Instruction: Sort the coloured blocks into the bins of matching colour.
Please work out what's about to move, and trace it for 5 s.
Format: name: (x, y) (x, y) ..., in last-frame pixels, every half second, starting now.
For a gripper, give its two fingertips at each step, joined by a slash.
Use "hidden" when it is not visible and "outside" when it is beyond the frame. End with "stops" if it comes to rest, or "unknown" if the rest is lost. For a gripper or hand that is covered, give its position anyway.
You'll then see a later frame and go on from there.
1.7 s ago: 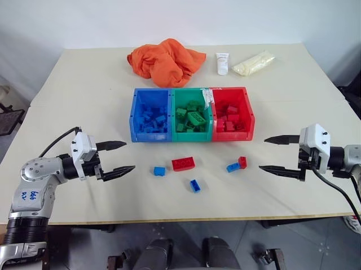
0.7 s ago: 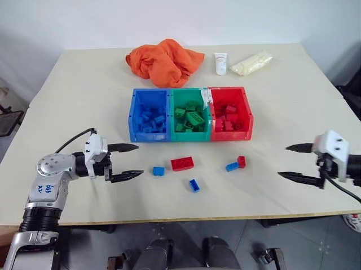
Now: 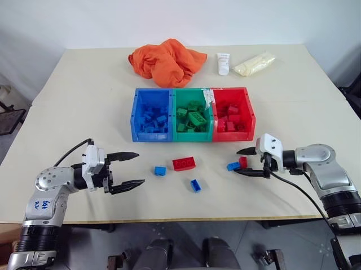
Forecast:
small red block: (243, 162) (241, 130) (231, 105) (221, 107) (220, 107) (220, 107) (220, 107) hidden hidden hidden hidden
long light blue block: (234, 167) (232, 165) (231, 164) (231, 164) (231, 163) (234, 161) (227, 139) (183, 107) (144, 110) (142, 121) (143, 121)
narrow blue block: (195, 186) (195, 186) (194, 186) (194, 186) (194, 186) (194, 186) (193, 186) (190, 186) stops
large red block: (183, 164) (182, 164) (182, 164) (182, 164) (182, 164) (182, 164) (182, 164) (178, 164) stops
square blue block: (160, 171) (159, 171) (158, 172) (159, 171) (159, 171) (159, 171) (158, 171) (154, 172) stops
left gripper: (139, 155)/(145, 181) (142, 151)/(148, 176) (145, 148)/(151, 173) (142, 148)/(149, 172) (142, 147)/(148, 172) (142, 149)/(150, 174) (140, 151)/(148, 176) (139, 148)/(147, 172) (137, 148)/(147, 172) (137, 146)/(147, 170) (137, 145)/(148, 169)
right gripper: (236, 153)/(234, 170) (235, 122)/(231, 137) (235, 95)/(226, 110) (260, 124)/(252, 145) (261, 147)/(257, 171) (231, 151)/(229, 168) (215, 137)/(214, 144) (174, 103)/(172, 110) (135, 91)/(130, 107) (131, 83)/(123, 110) (160, 97)/(155, 125)

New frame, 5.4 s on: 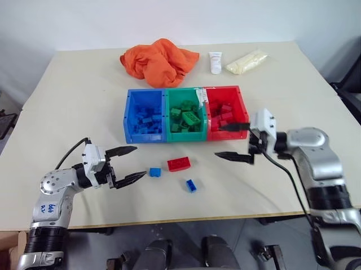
narrow blue block: (191, 186) (194, 186) (194, 186) (194, 186) (195, 179) (182, 143) (153, 111) (144, 119) (145, 119) (148, 118) (150, 118)
left gripper: (137, 147)/(147, 172) (138, 150)/(147, 175) (138, 158)/(145, 183) (137, 165)/(146, 191) (139, 164)/(148, 189) (141, 159)/(150, 184) (139, 147)/(150, 171) (130, 145)/(142, 169) (124, 155)/(133, 181) (124, 160)/(131, 187) (146, 155)/(151, 182)
right gripper: (219, 128)/(214, 154) (243, 151)/(237, 175) (219, 163)/(216, 188) (196, 172)/(196, 197) (190, 170)/(190, 188) (179, 135)/(175, 150) (154, 92)/(144, 111) (162, 100)/(155, 125) (208, 132)/(207, 158) (236, 147)/(236, 172) (243, 146)/(241, 171)

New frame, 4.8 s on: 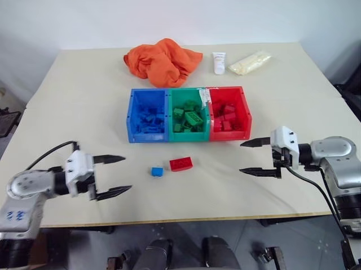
small red block: (217, 107) (219, 107) (223, 107) (225, 108) (226, 108) hidden hidden (222, 107) stops
long light blue block: (149, 119) (151, 119) (156, 119) (158, 118) (159, 118) hidden hidden (154, 117) stops
narrow blue block: (149, 118) (152, 118) (156, 117) (158, 117) (159, 116) hidden hidden (154, 115) stops
large red block: (180, 164) (182, 164) (186, 164) (197, 155) (216, 136) (236, 120) (239, 117) (238, 117) (237, 117) stops
left gripper: (126, 159)/(132, 186) (176, 150)/(180, 175) (188, 155)/(187, 178) (200, 147)/(202, 164) (215, 121)/(222, 139) (229, 89)/(238, 115) (188, 115)/(195, 142) (134, 155)/(137, 183) (136, 162)/(138, 191) (161, 165)/(161, 186) (163, 163)/(163, 174)
right gripper: (240, 145)/(239, 170) (248, 147)/(244, 173) (257, 151)/(247, 175) (268, 147)/(256, 171) (280, 143)/(263, 166) (285, 141)/(265, 163) (271, 136)/(255, 159) (254, 131)/(243, 155) (249, 137)/(241, 161) (252, 142)/(244, 167) (256, 144)/(246, 168)

